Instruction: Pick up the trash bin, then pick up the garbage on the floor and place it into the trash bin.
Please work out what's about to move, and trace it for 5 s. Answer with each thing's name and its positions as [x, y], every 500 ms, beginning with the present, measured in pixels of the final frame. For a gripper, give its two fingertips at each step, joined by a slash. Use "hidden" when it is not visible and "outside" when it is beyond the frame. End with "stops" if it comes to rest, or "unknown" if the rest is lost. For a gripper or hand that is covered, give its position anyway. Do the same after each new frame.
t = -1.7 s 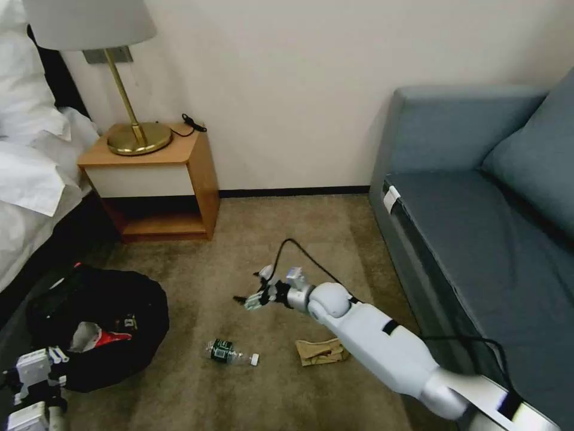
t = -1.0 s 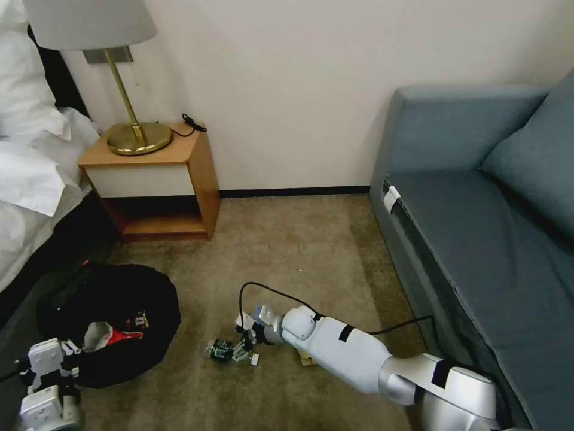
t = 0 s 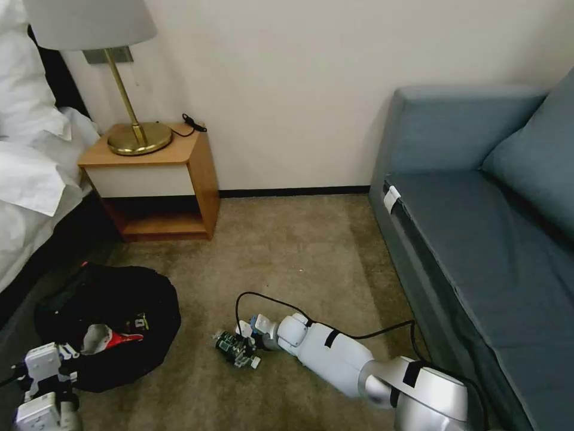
black-lined trash bin: [108, 328] [107, 331] [107, 335] [107, 339] [110, 334] [113, 330] [117, 327] [121, 330] [120, 329] [126, 328] [117, 326]
plastic bottle with green label: [235, 349] [231, 333] [227, 318] [222, 302] [192, 299] [162, 297] [140, 296] [152, 302] [155, 313] [148, 320] [147, 319]
robot's left gripper: [54, 329]/[55, 329] [54, 331]/[56, 331] [53, 336]/[55, 336] [53, 342]/[54, 341] [56, 341]/[57, 341] [63, 335]/[64, 335] [65, 333]/[66, 332] [69, 337]/[70, 336] [70, 339]/[71, 338] [74, 340]/[75, 340] [63, 337]/[64, 336]
robot's right gripper: [239, 329]/[227, 359] [242, 336]/[233, 358] [233, 341]/[229, 351] [225, 302]/[220, 309] [192, 279]/[185, 287] [164, 290]/[157, 300] [140, 309]/[134, 319] [164, 308]/[158, 318] [161, 298]/[145, 324] [144, 287]/[121, 324] [223, 280]/[211, 313]

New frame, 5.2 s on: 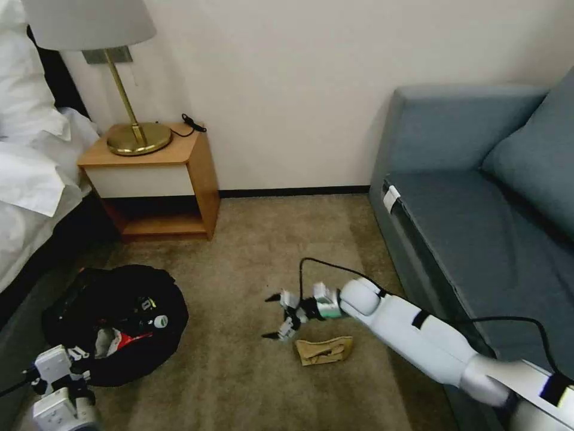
black-lined trash bin: [116, 325] [117, 328] [117, 331] [117, 333] [117, 333] [117, 337] [118, 340] [123, 340] [133, 339] [145, 339] [153, 340]
plastic bottle with green label: [146, 318] [147, 321] [148, 323] [148, 324] [148, 324] [148, 328] [150, 330] [153, 331] [161, 331] [170, 332] [178, 333]
crumpled brown paper bag: [324, 351] [324, 351] [324, 351] [323, 353] [323, 356] [319, 354] [288, 335] [224, 310] [180, 305] [168, 317] [164, 329]
robot's left gripper: [62, 336]/[63, 336] [60, 340]/[62, 339] [62, 343]/[63, 343] [62, 343]/[64, 342] [63, 344]/[64, 344] [61, 346]/[62, 345] [63, 352]/[64, 351] [68, 349]/[70, 349] [82, 346]/[83, 346] [96, 348]/[97, 347] [104, 347]/[105, 346]
robot's right gripper: [263, 298]/[259, 332] [291, 331]/[292, 367] [309, 339]/[312, 375] [321, 342]/[322, 368] [321, 355]/[322, 363] [321, 360]/[321, 360] [295, 336]/[295, 336] [229, 301]/[229, 302] [180, 293]/[180, 293] [171, 317]/[171, 317] [166, 319]/[166, 320]

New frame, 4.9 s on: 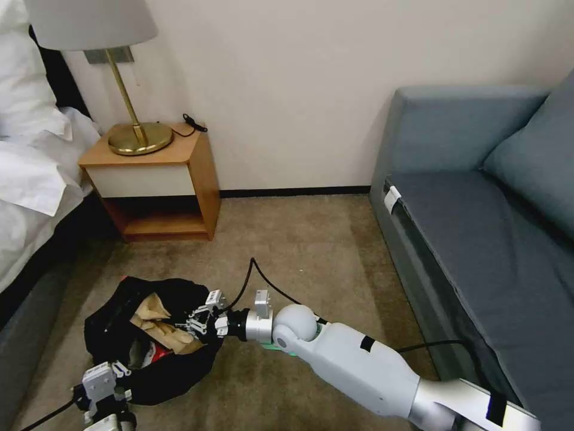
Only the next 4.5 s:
black-lined trash bin: [153, 340] [153, 339] [153, 330] [152, 324] [150, 322] [152, 322] [146, 326] [141, 327] stops
plastic bottle with green label: [178, 333] [178, 331] [180, 322] [181, 313] [182, 307] [182, 308] [176, 314] [171, 312] stops
crumpled brown paper bag: [164, 327] [165, 338] [162, 340] [161, 342] [162, 344] [162, 345] [153, 336] [148, 333] stops
robot's left gripper: [103, 347]/[104, 347] [104, 345]/[105, 345] [101, 347]/[102, 346] [110, 340]/[110, 340] [115, 357]/[115, 357] [117, 356]/[118, 355] [112, 367]/[127, 343] [24, 388]/[76, 343] [71, 290]/[132, 283] [102, 286]/[153, 275]
robot's right gripper: [167, 320]/[166, 320] [169, 310]/[161, 323] [193, 289]/[174, 322] [256, 235]/[234, 254] [268, 241]/[247, 259] [264, 251]/[243, 267] [261, 255]/[240, 272] [272, 247]/[249, 262] [326, 239]/[296, 242] [343, 256]/[311, 255]

